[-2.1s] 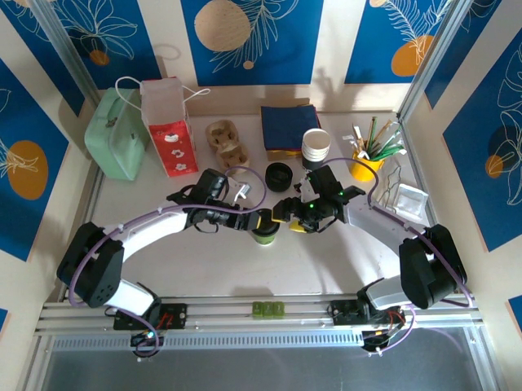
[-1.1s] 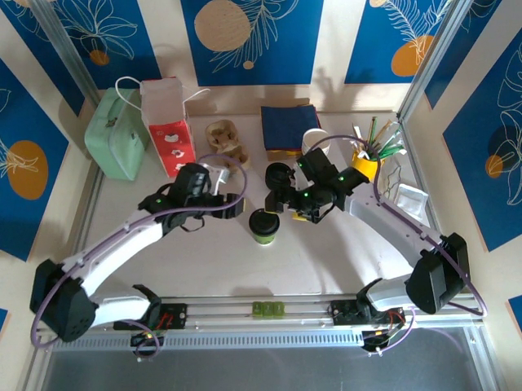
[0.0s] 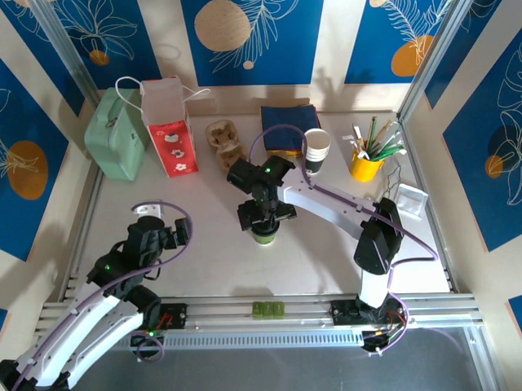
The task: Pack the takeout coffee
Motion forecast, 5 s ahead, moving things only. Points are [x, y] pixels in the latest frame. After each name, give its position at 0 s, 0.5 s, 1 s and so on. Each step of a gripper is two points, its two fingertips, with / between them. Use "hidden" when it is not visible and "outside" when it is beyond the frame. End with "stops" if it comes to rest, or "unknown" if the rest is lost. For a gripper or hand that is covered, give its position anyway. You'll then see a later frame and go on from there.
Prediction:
green coffee cup with black lid: [264, 226] [264, 226] [264, 226] [264, 226] [264, 226] [271, 224] [306, 213] [340, 202] [357, 193] stops
robot's right gripper: [253, 225]/[284, 216] [253, 222]/[281, 215] [254, 222]/[279, 216] [255, 223]/[278, 217] [255, 225]/[279, 220] [258, 223]/[280, 218] [292, 211]/[315, 210] [332, 197]/[354, 201] [351, 186]/[372, 193] [350, 184]/[371, 190] [350, 180]/[375, 188]

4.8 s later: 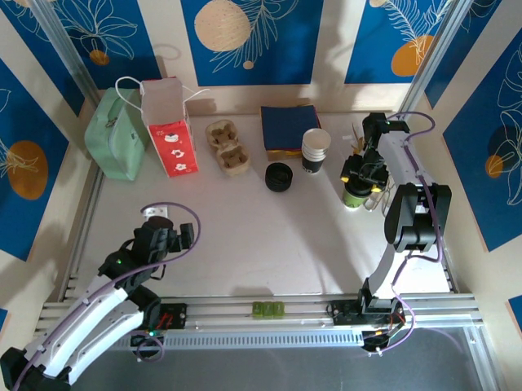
robot's left gripper: [154, 229]/[185, 226] [154, 229]/[185, 226] [155, 225]/[186, 223] [166, 211]/[196, 207] [189, 183]/[211, 178] [212, 162]/[229, 158] [217, 159]/[231, 155] [218, 165]/[228, 162] [222, 163]/[229, 161] stops
robot's right gripper: [349, 182]/[373, 189] [352, 177]/[378, 185] [340, 166]/[369, 174] [297, 183]/[323, 183] [287, 184]/[311, 182] [275, 197]/[299, 192] stops

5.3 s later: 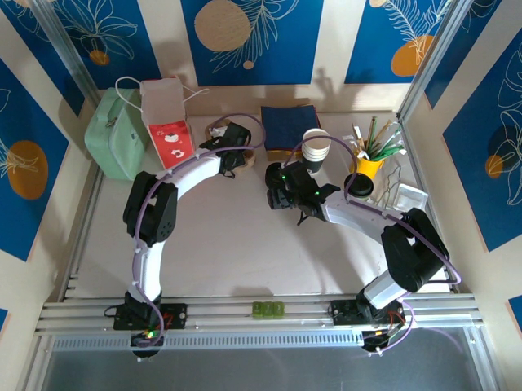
robot's left gripper: [223, 160]/[230, 158] [224, 160]/[230, 158] [225, 160]/[230, 158] [226, 158]/[227, 158] [216, 162]/[216, 162] [214, 162]/[215, 162] [207, 164]/[220, 160] [208, 169]/[220, 165] [214, 169]/[222, 166] [217, 170]/[222, 169] [219, 166]/[221, 165]

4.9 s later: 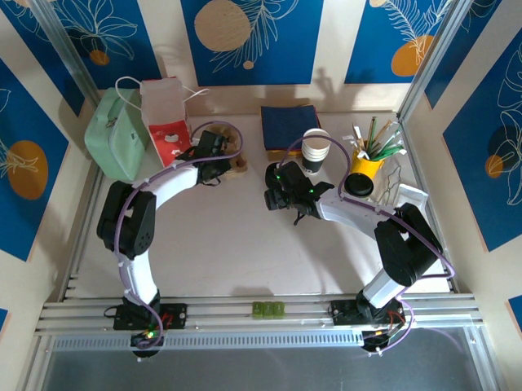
brown pulp cup carrier: [227, 148] [226, 144] [226, 141] [232, 153] [242, 190] [243, 199] stops
robot's left gripper: [219, 166]/[221, 165] [218, 158]/[218, 157] [216, 155]/[217, 155] [210, 168]/[210, 168] [216, 203]/[216, 203] [217, 209]/[218, 209] stops
robot's right gripper: [273, 197]/[297, 191] [273, 197]/[297, 191] [273, 198]/[296, 191] [269, 186]/[292, 176] [249, 193]/[270, 178] [239, 206]/[257, 188] [241, 208]/[255, 193] [242, 207]/[254, 195] [243, 207]/[256, 193] [242, 208]/[255, 195] [242, 206]/[253, 196]

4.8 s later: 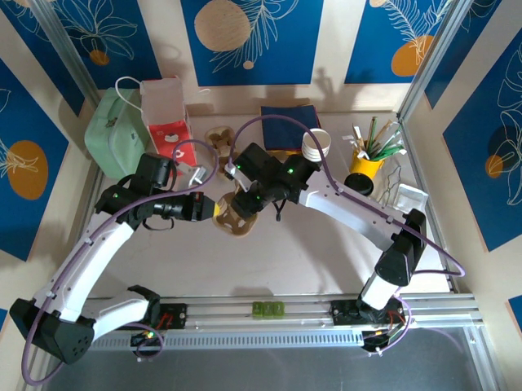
brown pulp cup carrier: [243, 201] [244, 201] [254, 211] [265, 220] [272, 227] [274, 228] [275, 229] [275, 229] [277, 230] [281, 231] [299, 220]
red flowered paper bag: [169, 128] [169, 128] [169, 128] [169, 128] [169, 128] [168, 129] [167, 133] [166, 136] [165, 152] [170, 185] [201, 199]
robot's left gripper: [217, 210]/[218, 210] [217, 210]/[218, 210] [205, 201]/[216, 201] [151, 154]/[172, 148] [128, 128]/[148, 122] [135, 112]/[150, 110] [140, 109]/[149, 107] [145, 112]/[146, 112] [135, 129]/[135, 129] [143, 171]/[143, 171] [174, 193]/[174, 193]
robot's right gripper: [242, 206]/[254, 195] [243, 206]/[251, 198] [252, 211]/[259, 205] [263, 224]/[269, 218] [268, 229]/[274, 224] [271, 230]/[276, 224] [272, 231]/[277, 226] [272, 231]/[278, 226] [274, 233]/[279, 228] [277, 233]/[283, 227] [288, 227]/[294, 221]

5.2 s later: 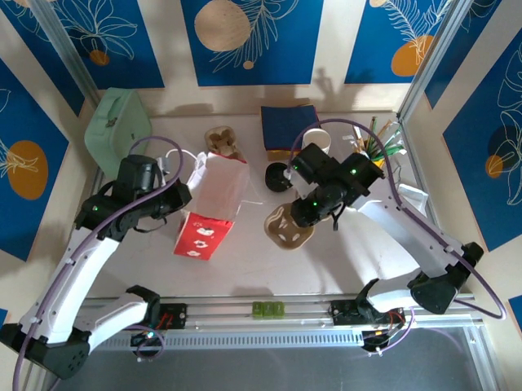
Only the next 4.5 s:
brown pulp cup carrier: [306, 216] [343, 202] [354, 195] [343, 190] [312, 181] [288, 176] [273, 174] [268, 189] [268, 204] [268, 208]
red flowered paper bag: [213, 205] [238, 201] [269, 203] [268, 204] [267, 203] [267, 203] [267, 203] [267, 204] [266, 212] [266, 217]
robot's left gripper: [189, 194]/[189, 194] [219, 194]/[219, 194] [242, 192]/[242, 192] [241, 198]/[244, 196] [227, 199]/[236, 196] [200, 202]/[211, 198] [194, 206]/[206, 202] stops
robot's right gripper: [301, 218]/[308, 214] [338, 206]/[346, 204] [349, 198]/[359, 197] [348, 191]/[357, 190] [307, 183]/[316, 177] [288, 174]/[295, 165] [275, 173]/[279, 163] [270, 189]/[274, 179] [267, 201]/[271, 191] [269, 208]/[272, 199]

